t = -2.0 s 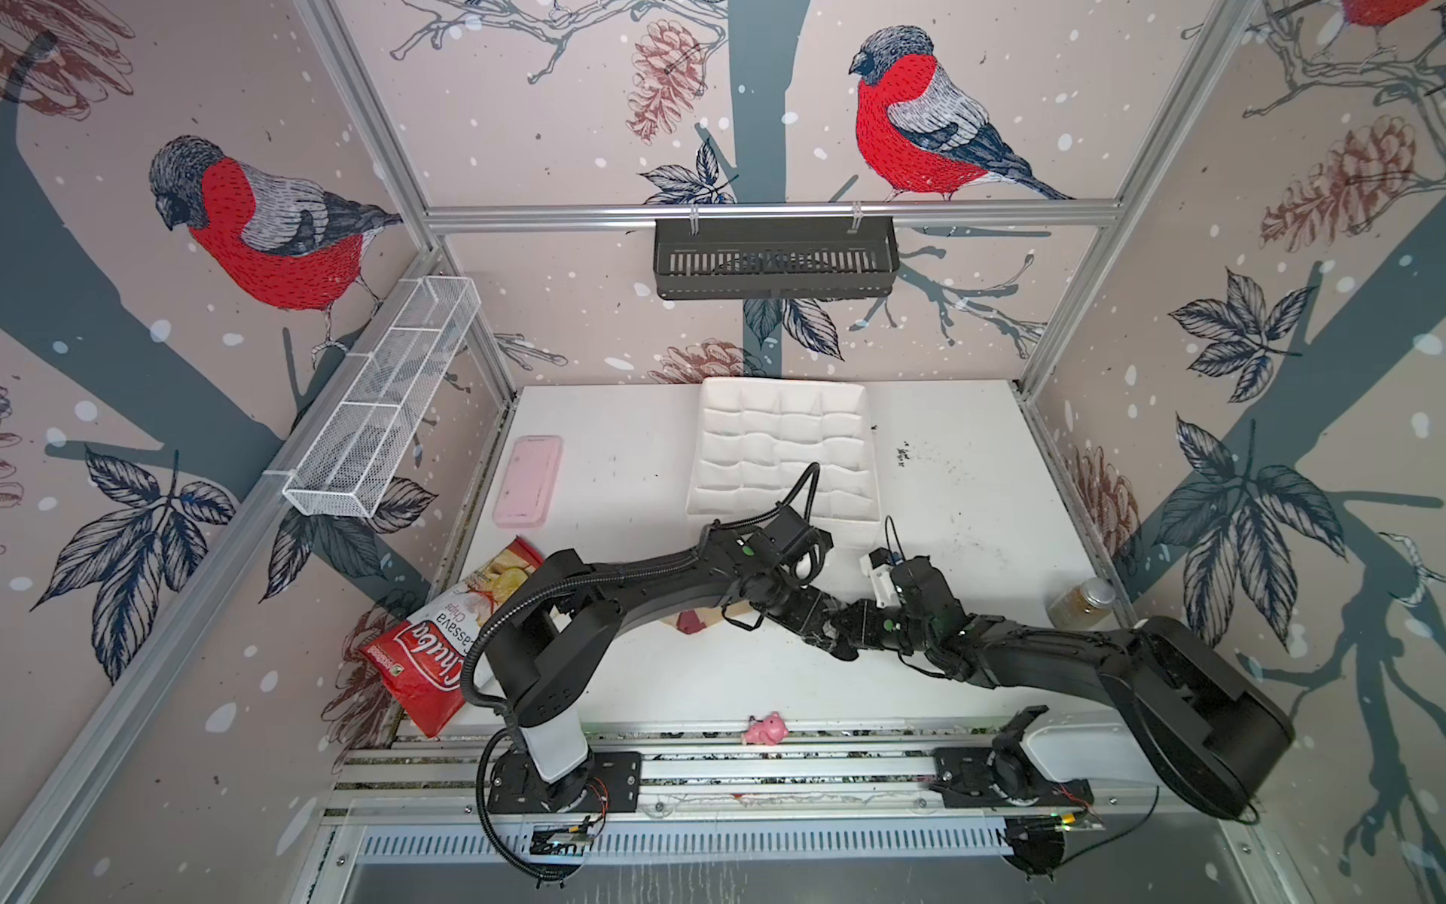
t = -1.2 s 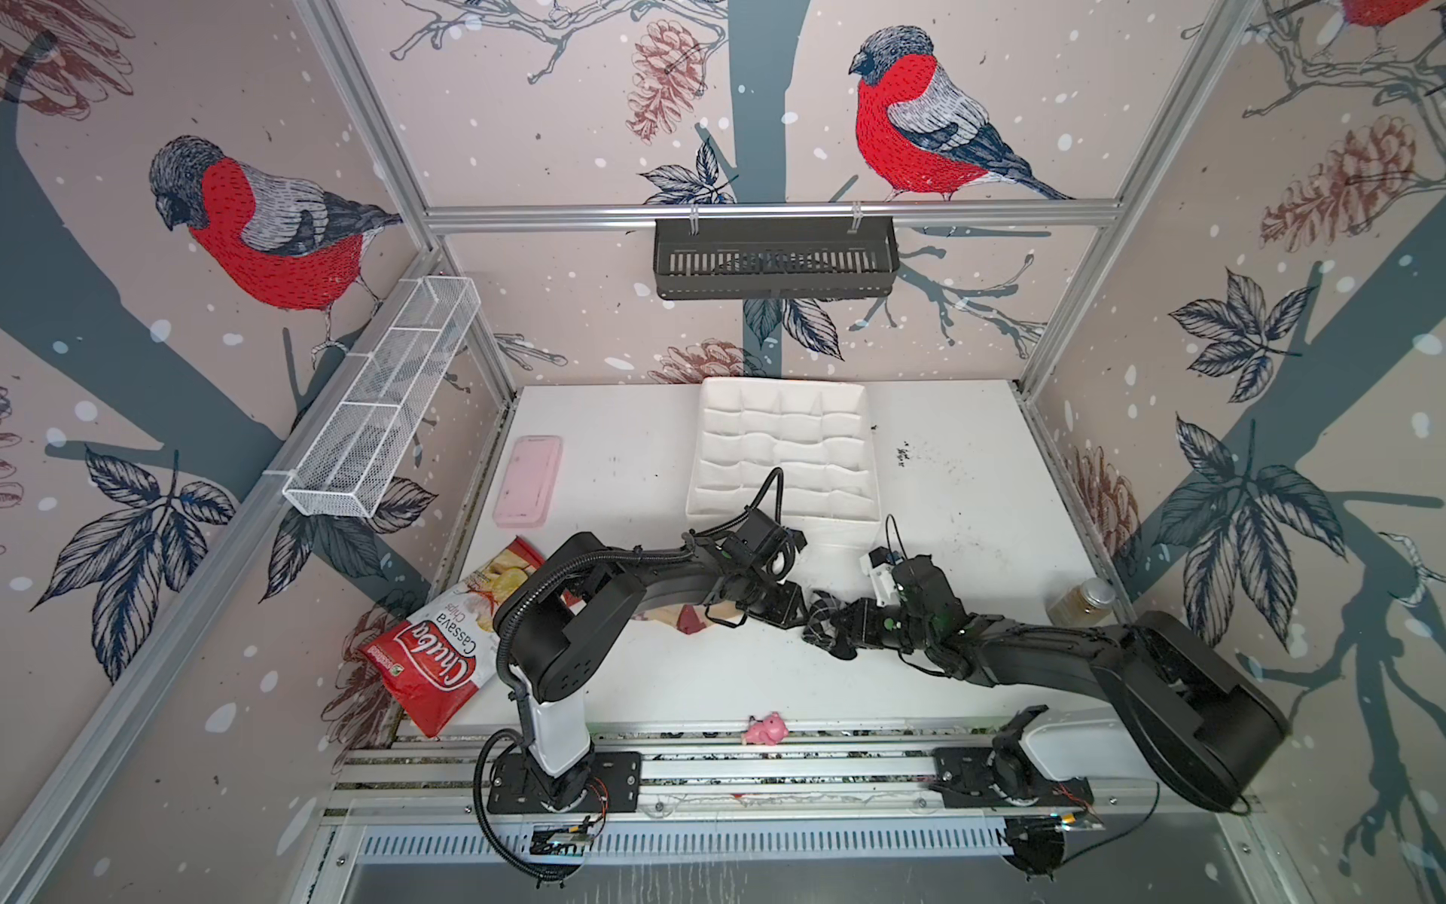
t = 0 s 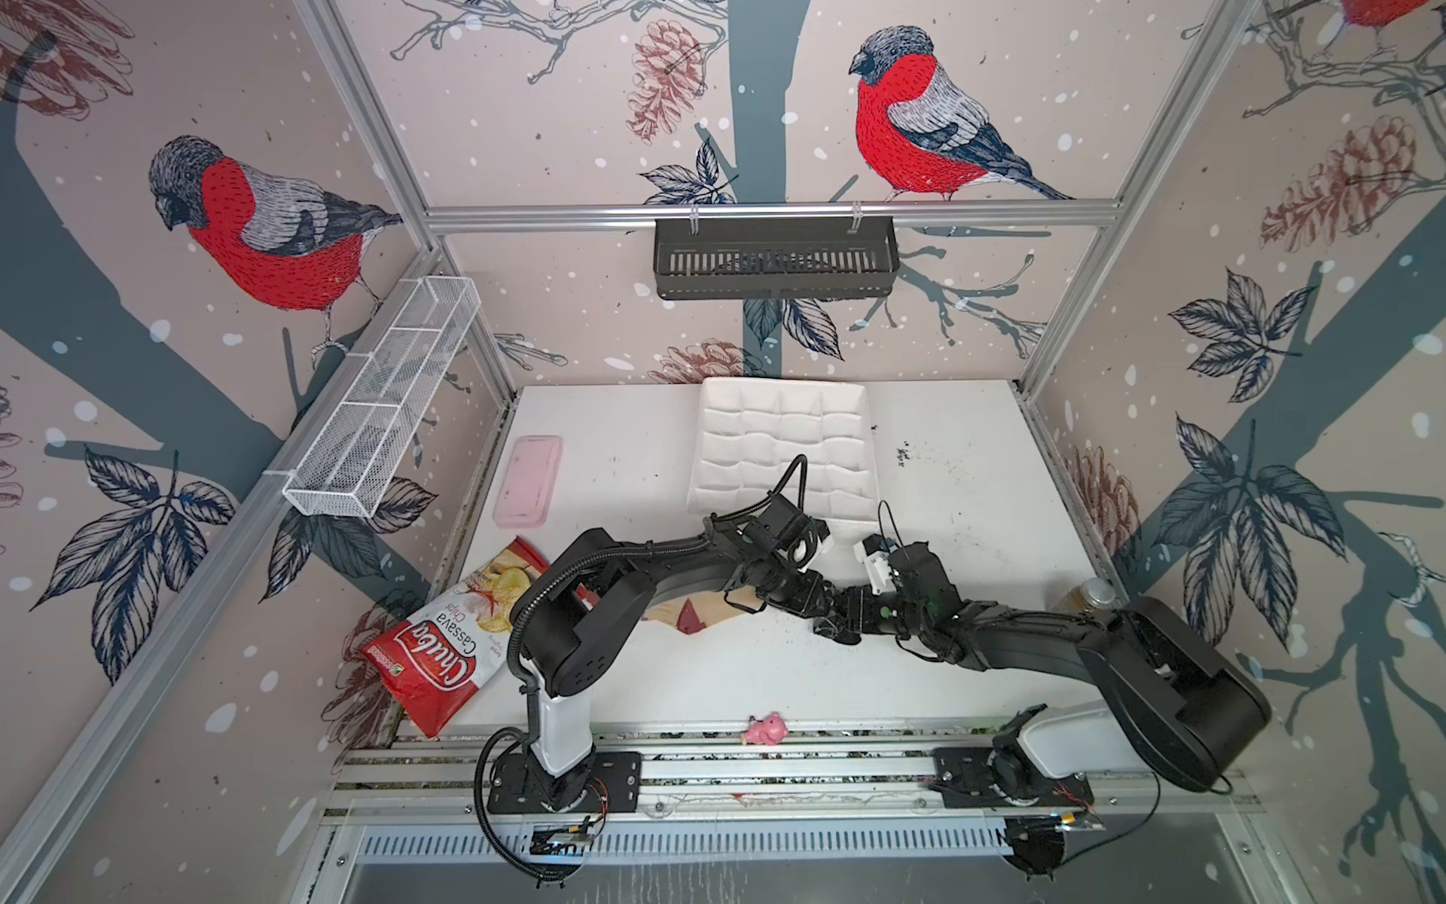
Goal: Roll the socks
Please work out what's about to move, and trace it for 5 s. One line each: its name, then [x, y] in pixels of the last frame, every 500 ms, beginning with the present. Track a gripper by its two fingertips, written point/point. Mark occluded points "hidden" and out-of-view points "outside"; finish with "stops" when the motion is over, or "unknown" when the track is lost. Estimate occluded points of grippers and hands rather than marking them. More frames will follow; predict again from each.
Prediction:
robot's right gripper: [823, 608]/[835, 609] [822, 607]/[833, 608] [825, 614]/[829, 615] [844, 601]/[851, 602] [844, 612]/[846, 612] [839, 627]/[841, 627] [836, 624]/[838, 624] [835, 623]/[838, 624] [843, 623]/[846, 624] [849, 619]/[858, 621] [853, 617]/[862, 620]

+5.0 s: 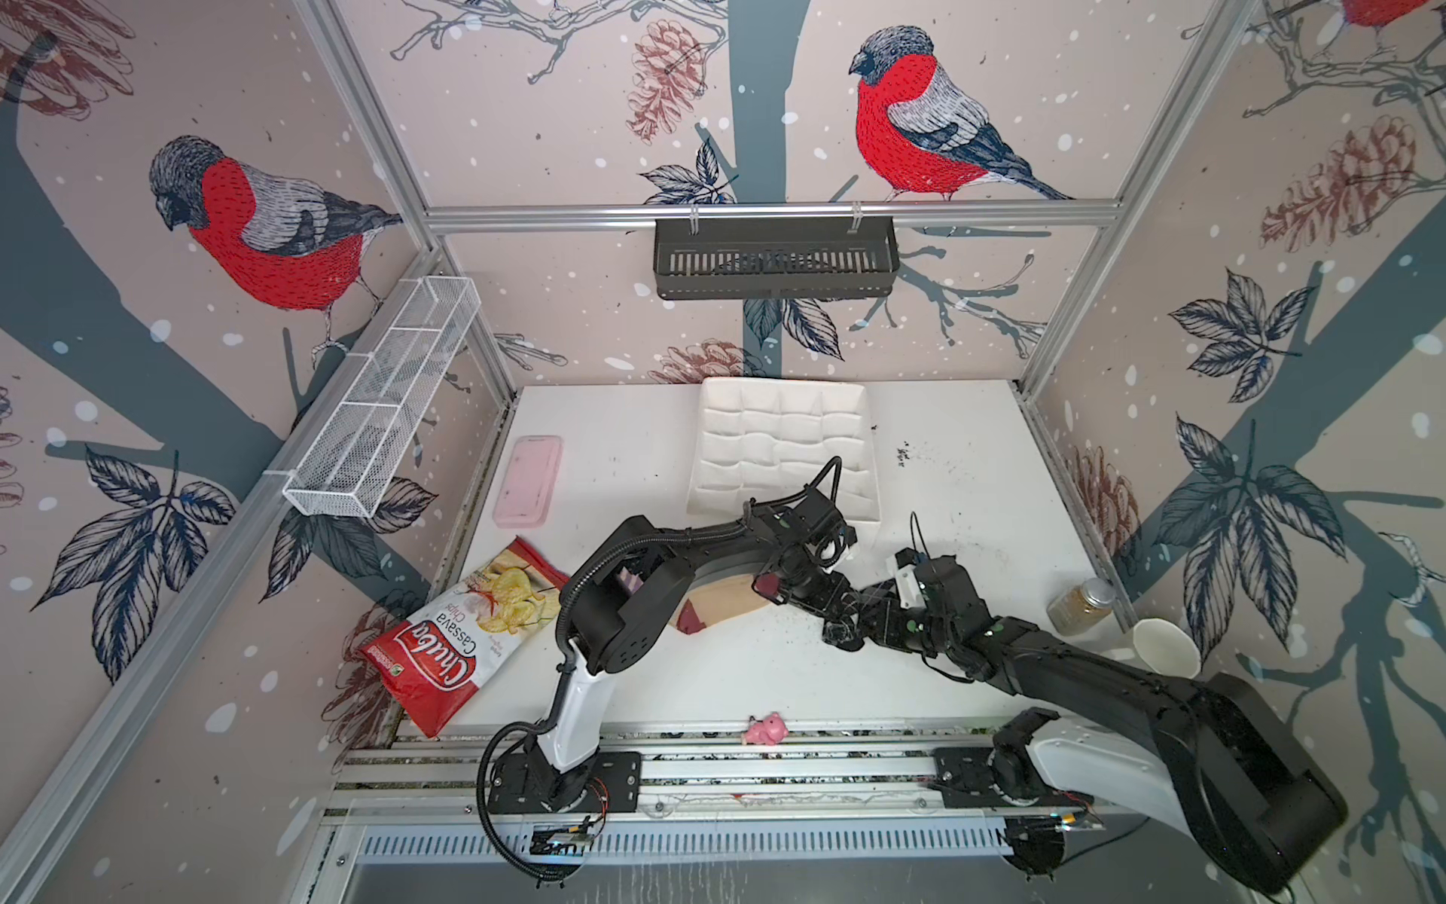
robot's right gripper: [853, 617]/[862, 620] [852, 604]/[857, 605] [840, 607]/[843, 608] [830, 613]/[832, 614] [824, 610]/[830, 611] [838, 592]/[847, 594] [855, 580]/[859, 581] [860, 596]/[863, 597] stops

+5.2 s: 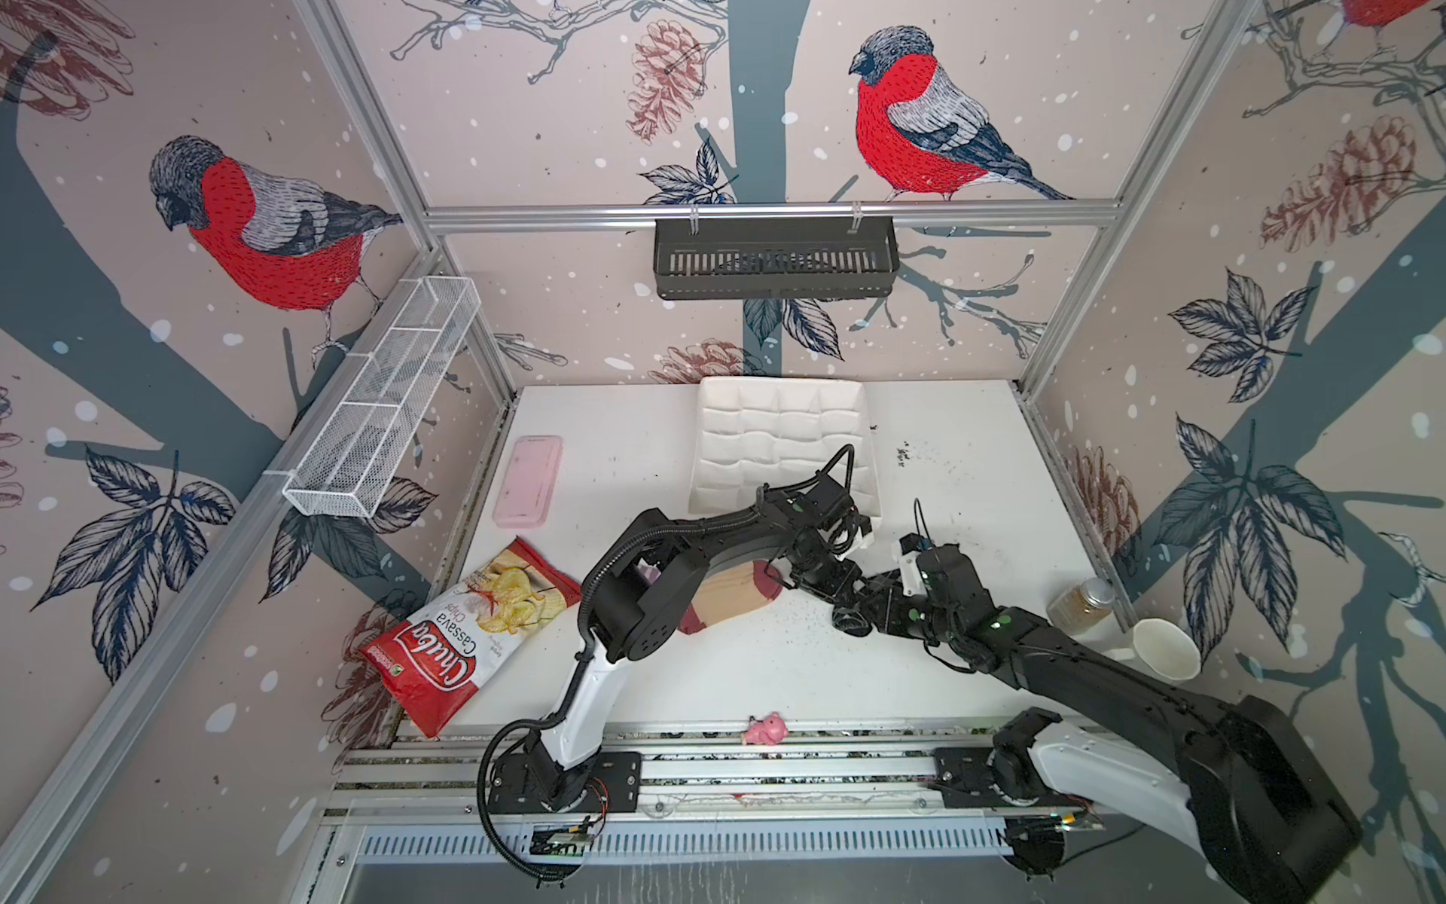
robot's left gripper: [850, 604]/[851, 604] [845, 602]/[849, 604] [817, 599]/[830, 602] [830, 589]/[842, 591] [829, 592]/[842, 594] [830, 595]/[840, 596] [832, 598]/[833, 598] [825, 600]/[827, 600] [814, 600]/[815, 600] stops

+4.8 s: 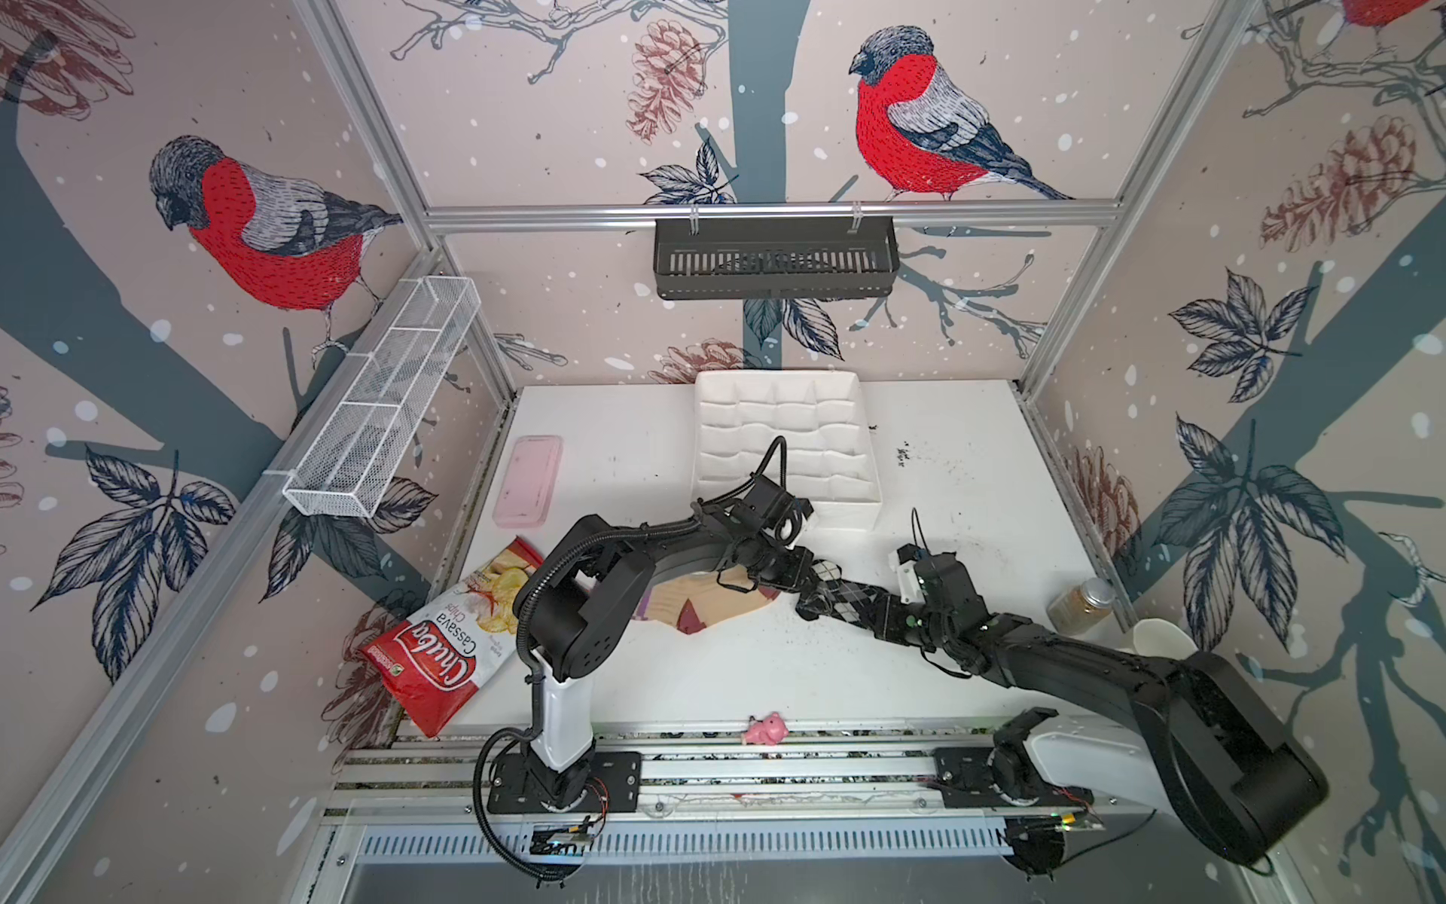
robot's left gripper: [812, 585]/[813, 585] [821, 593]/[823, 594] [822, 593]/[824, 594] [828, 598]/[830, 599] [821, 597]/[827, 601] [812, 595]/[823, 600] [807, 591]/[817, 594] [810, 594]/[813, 594] [831, 597]/[832, 597] [847, 601]/[849, 601] [863, 605]/[865, 605]
robot's right gripper: [861, 614]/[864, 615] [864, 612]/[869, 614] [851, 600]/[857, 602] [836, 601]/[840, 602] [830, 604]/[833, 605] [833, 605]/[836, 606] [838, 608]/[840, 608] [840, 608]/[842, 609] [843, 609]/[845, 610] [851, 609]/[854, 610] [852, 608]/[857, 610]

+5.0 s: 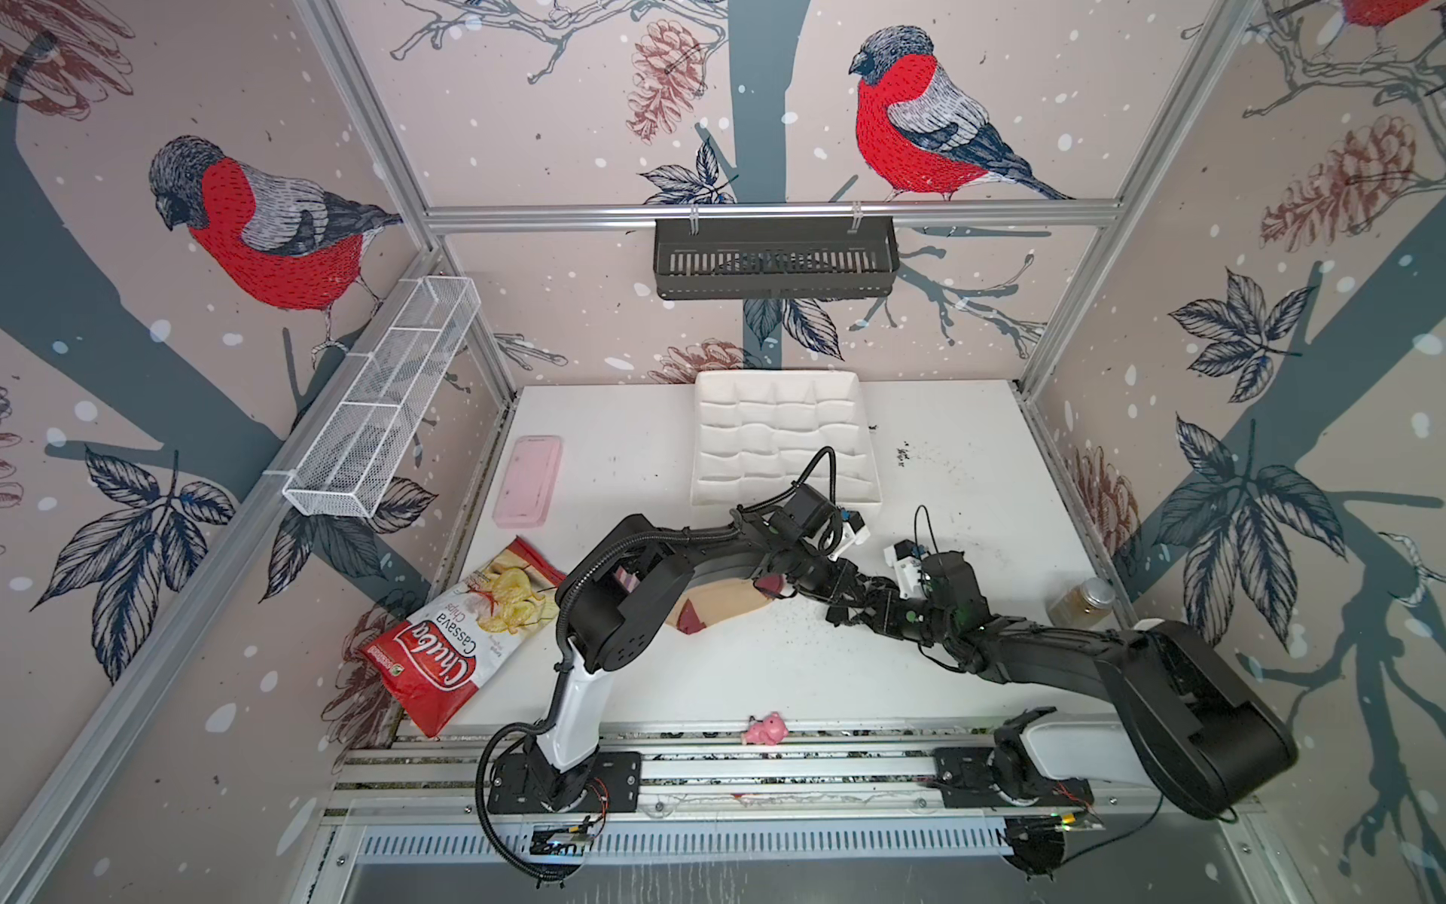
black and grey argyle socks: [861, 603] [872, 594] [883, 588] [911, 567] [927, 558] [927, 560] [926, 560] [912, 581] [892, 613] [885, 623] [883, 626]
robot's left gripper: [863, 605]/[865, 605] [871, 602]/[871, 602] [878, 603]/[878, 603] [878, 613]/[878, 613] [857, 604]/[857, 604] [831, 578]/[831, 578] [823, 577]/[823, 577] [821, 575]/[821, 575] [830, 599]/[830, 599] [819, 619]/[821, 620] [814, 618]/[817, 619]
robot's right gripper: [852, 608]/[857, 610] [864, 599]/[873, 602] [874, 592]/[896, 596] [877, 593]/[900, 599] [909, 547]/[933, 556] [926, 528]/[948, 536] [913, 525]/[937, 534] [900, 555]/[919, 562] [876, 583]/[895, 593] [865, 626]/[893, 629] [862, 642]/[898, 642]

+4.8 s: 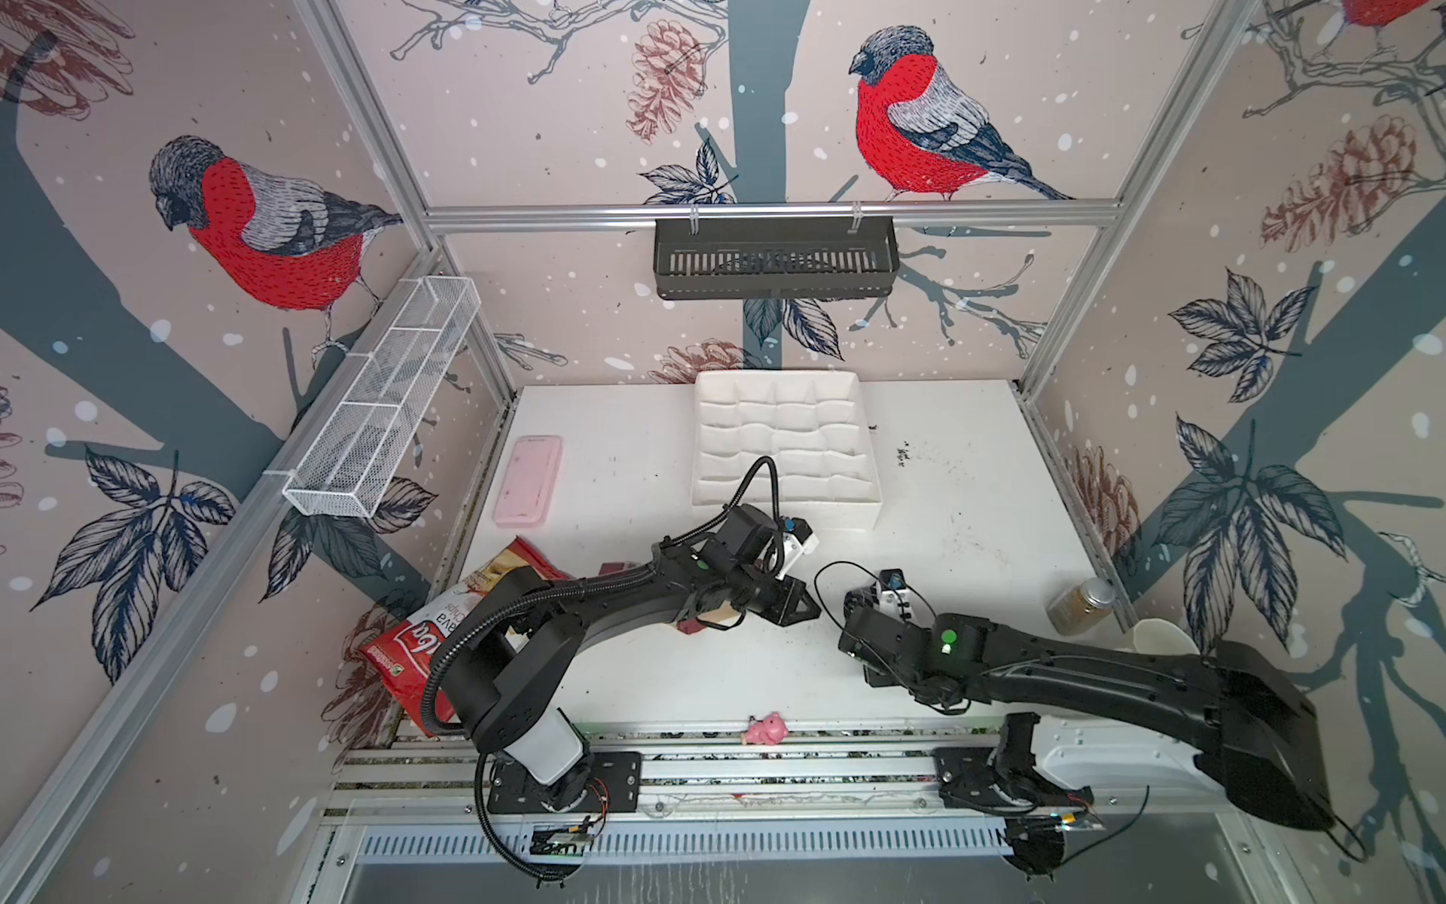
black and grey argyle socks: [883, 626] [883, 626] [883, 626] [883, 626] [886, 625] [877, 613] [848, 603] [829, 626] [835, 623] [832, 603] [831, 596]
robot's left gripper: [816, 612]/[819, 613] [814, 623]/[818, 624] [824, 612]/[827, 613] [778, 580]/[781, 581] [758, 581]/[761, 581] [760, 572]/[763, 572] [767, 559]/[770, 560] [778, 577]/[781, 578] [786, 577]/[789, 578] stops
robot's right gripper: [865, 652]/[900, 651] [863, 643]/[902, 642] [856, 610]/[896, 610] [838, 607]/[877, 605] [860, 610]/[872, 610] [861, 590]/[864, 590] [831, 587]/[833, 588] [822, 612]/[823, 613] [826, 608]/[829, 610] [825, 581]/[836, 587] [835, 551]/[855, 557]

